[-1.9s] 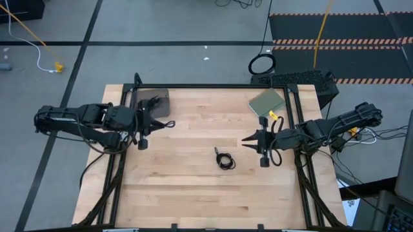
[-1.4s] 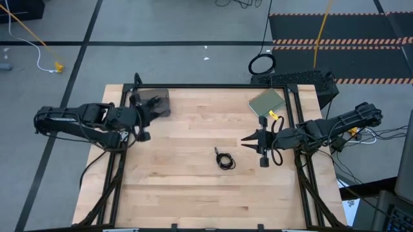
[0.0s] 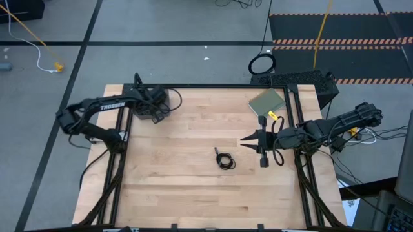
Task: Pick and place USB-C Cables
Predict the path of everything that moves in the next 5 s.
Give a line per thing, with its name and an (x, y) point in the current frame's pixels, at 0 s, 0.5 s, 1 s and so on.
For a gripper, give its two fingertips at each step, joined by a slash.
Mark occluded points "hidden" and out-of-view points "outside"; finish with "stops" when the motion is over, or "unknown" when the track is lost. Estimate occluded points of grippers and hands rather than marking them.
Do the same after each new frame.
robot's left gripper: (153, 106)/(154, 107) (155, 107)/(156, 108) (150, 104)/(154, 109) (169, 108)/(171, 113) (186, 118)/(187, 124) (191, 126)/(192, 132) (192, 127)/(192, 133) (192, 127)/(192, 133) (192, 127)/(192, 133) (192, 127)/(192, 133) (195, 130)/(195, 136)
robot's right gripper: (240, 143)/(240, 140) (241, 143)/(240, 140) (240, 144)/(240, 140) (233, 158)/(233, 155) (230, 172)/(230, 167) (224, 171)/(223, 162) (226, 168)/(225, 160) (227, 171)/(226, 162) (226, 169)/(225, 164) (226, 167)/(225, 165) (227, 162)/(226, 159)

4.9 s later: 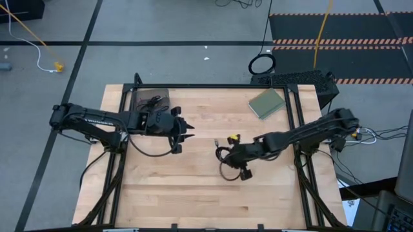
coiled black USB-C cable: (225, 154) (233, 148) (231, 146) (230, 147) (228, 149) (227, 150) (226, 151) (225, 152) (227, 150) (218, 140) (201, 134)
robot's left gripper: (194, 128)/(194, 134) (199, 134)/(199, 140) (209, 142)/(208, 150) (221, 144)/(219, 155) (223, 146)/(220, 158) (226, 148)/(222, 157) (227, 151)/(224, 158) (226, 153)/(224, 157) (226, 150)/(225, 153) (220, 143)/(219, 146) (201, 134)/(201, 138)
robot's right gripper: (226, 163)/(225, 161) (234, 158)/(233, 155) (231, 155)/(230, 152) (231, 155)/(230, 152) (228, 156)/(227, 153) (228, 161)/(227, 158) (227, 161)/(226, 158) (228, 162)/(227, 159) (231, 162)/(229, 155) (242, 152)/(240, 143) (245, 150)/(244, 141)

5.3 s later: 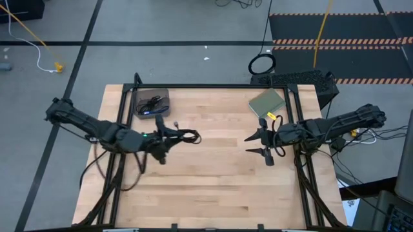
coiled black USB-C cable: (188, 135) (174, 137) (169, 134) (167, 120) (163, 106) (156, 100) (154, 102) (154, 103) (155, 103) (157, 104) hidden
robot's left gripper: (186, 134)/(186, 138) (171, 135)/(170, 140) (165, 131)/(165, 136) (165, 123)/(166, 128) (158, 99)/(160, 103) (155, 96)/(157, 99) (156, 101)/(157, 104) (155, 99)/(156, 102) (158, 100)/(159, 103) (157, 99)/(160, 105) (156, 99)/(162, 107)
robot's right gripper: (245, 150)/(244, 141) (249, 147)/(248, 139) (254, 142)/(253, 138) stops

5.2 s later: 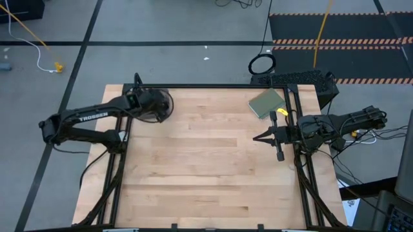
robot's left gripper: (157, 98)/(163, 105) (173, 104)/(175, 108) (175, 120)/(175, 120) (179, 130)/(179, 130) (177, 126)/(177, 127) (177, 131)/(177, 132) (175, 138)/(175, 139) stops

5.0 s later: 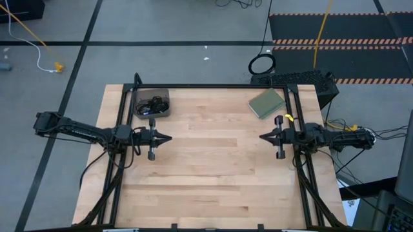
robot's left gripper: (172, 138)/(172, 139) (172, 139)/(172, 140) (168, 140)/(168, 141) (164, 138)/(164, 139) stops

